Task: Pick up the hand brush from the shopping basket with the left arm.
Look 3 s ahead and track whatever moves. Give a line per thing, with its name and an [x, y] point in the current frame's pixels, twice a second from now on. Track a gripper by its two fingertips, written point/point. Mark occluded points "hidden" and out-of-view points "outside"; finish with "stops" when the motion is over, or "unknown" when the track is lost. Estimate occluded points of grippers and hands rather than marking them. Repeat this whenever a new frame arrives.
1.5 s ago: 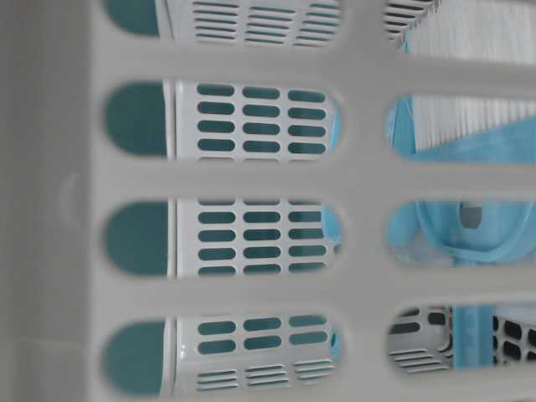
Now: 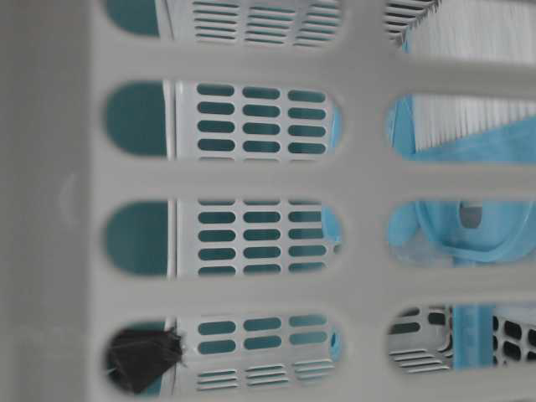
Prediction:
blue hand brush: [474, 193] [474, 193] [474, 193] [474, 193] [476, 193] [476, 194] [448, 193]
black robot gripper: [183, 350]/[178, 337] [307, 363]/[295, 322] [473, 355]/[439, 299] [534, 359]/[513, 327] [534, 355]/[526, 329] [534, 352]/[530, 334] [532, 352]/[507, 335]

